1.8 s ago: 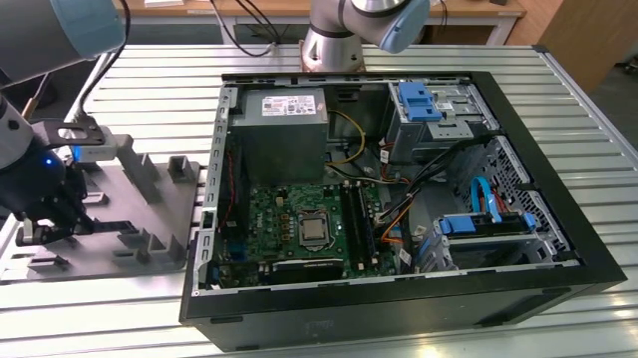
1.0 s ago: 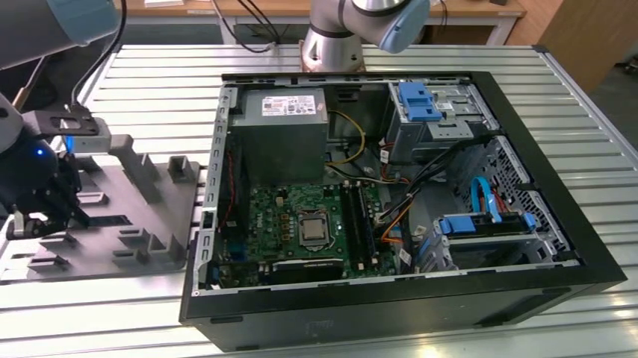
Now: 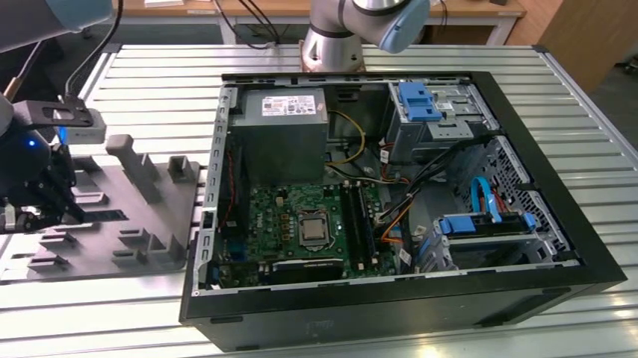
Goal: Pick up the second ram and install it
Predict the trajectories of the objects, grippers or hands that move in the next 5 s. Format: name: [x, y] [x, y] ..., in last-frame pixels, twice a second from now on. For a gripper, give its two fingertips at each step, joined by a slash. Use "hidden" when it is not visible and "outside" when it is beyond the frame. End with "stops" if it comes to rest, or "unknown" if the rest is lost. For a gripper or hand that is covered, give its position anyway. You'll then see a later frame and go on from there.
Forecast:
blue RAM stick: [73, 218] [70, 215] [68, 213] [66, 210] [63, 207] [60, 204] [58, 202] [55, 200] [53, 198] [50, 195] [48, 192]
gripper: [79, 227]/[78, 230] [76, 225]/[75, 228] [74, 222]/[73, 225] [71, 220]/[70, 222] [68, 217]/[67, 220] [66, 215]/[65, 218] [63, 213]/[62, 216] [61, 210]/[59, 213] [58, 208]/[57, 211] [55, 205]/[54, 208] [52, 203]/[51, 206]

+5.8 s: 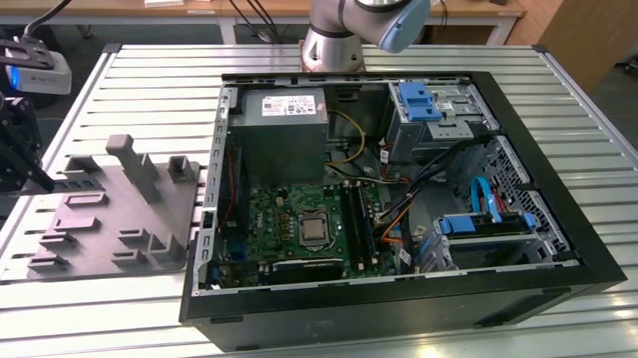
blue RAM stick: [43, 187] [40, 184] [37, 180] [34, 177] [31, 174] [27, 170] [24, 166] [20, 162] [16, 158] stops
gripper: [47, 198]/[45, 201] [43, 195]/[42, 198] [40, 192]/[39, 195] [37, 189]/[36, 192] [34, 186]/[32, 189] [29, 182]/[28, 185] [26, 178]/[24, 181] [22, 175]/[21, 178] [18, 171]/[16, 174] stops

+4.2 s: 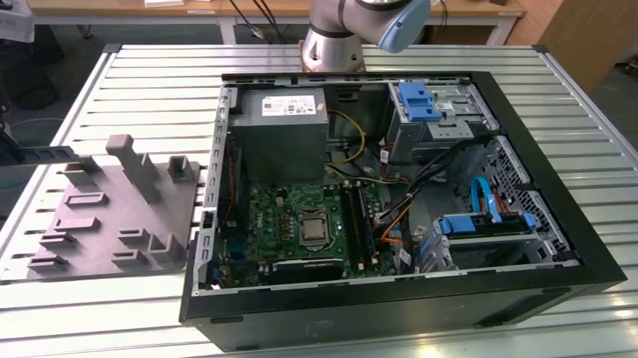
blue RAM stick: [15, 156] [15, 156] [18, 154] [24, 151] [41, 148] [60, 146] [82, 145] [101, 145] [118, 144] [131, 143] [146, 143]
gripper: [16, 169]/[14, 172] [15, 168]/[13, 172] [15, 168]/[14, 171] [25, 163]/[24, 166] [42, 158]/[40, 161] [63, 157]/[62, 160] [84, 156]/[83, 159] [102, 155]/[101, 158] [119, 154]/[118, 157] [133, 153]/[132, 156] [147, 152]/[147, 155]

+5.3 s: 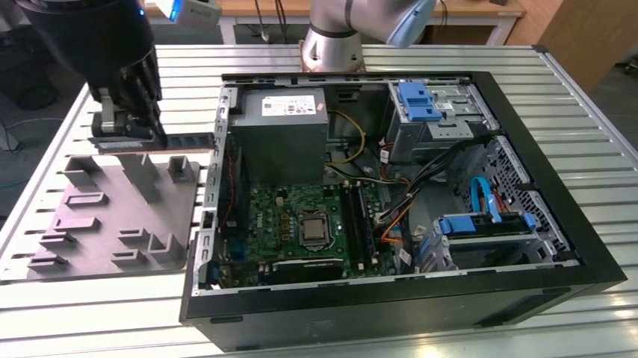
blue RAM stick: [155, 143] [166, 143] [178, 142] [189, 141] [200, 141] [210, 141] [221, 140] [232, 140] [244, 139] [256, 139] [269, 139]
gripper: [155, 152]/[155, 155] [168, 151]/[168, 154] [181, 150]/[180, 153] [192, 150]/[191, 153] [202, 149]/[202, 152] [213, 149]/[213, 151] [224, 148]/[224, 151] [237, 147]/[237, 150] [250, 147]/[250, 149] [261, 146]/[261, 149] [271, 145]/[271, 148]

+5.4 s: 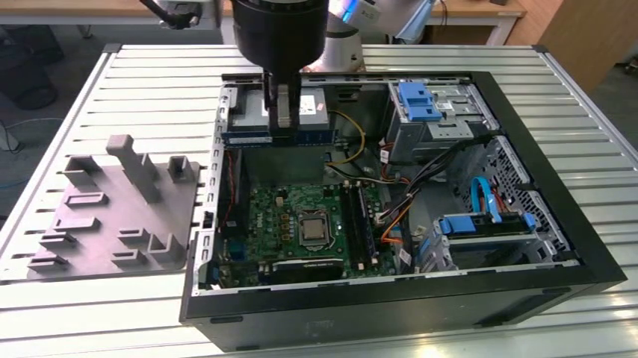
blue RAM stick: [278, 138] [288, 138] [300, 138] [308, 137] [318, 137] [327, 137] [337, 137] [337, 138] [337, 142] [336, 148] [335, 156]
gripper: [281, 145]/[281, 148] [292, 144]/[292, 147] [303, 144]/[303, 146] [313, 143]/[313, 146] [323, 143]/[323, 145] [333, 142]/[333, 145] [340, 142]/[341, 145] [340, 142]/[341, 145] [340, 146]/[340, 149] [340, 153]/[340, 156] [341, 168]/[341, 171]

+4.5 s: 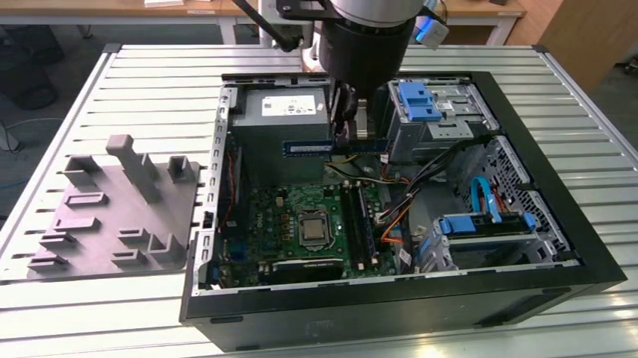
blue RAM stick: [336, 148] [335, 156] [334, 164] [334, 173] [333, 179] stops
gripper: [340, 153]/[340, 156] [341, 168]/[341, 171] [342, 180]/[342, 183] [342, 183]/[342, 186] stops

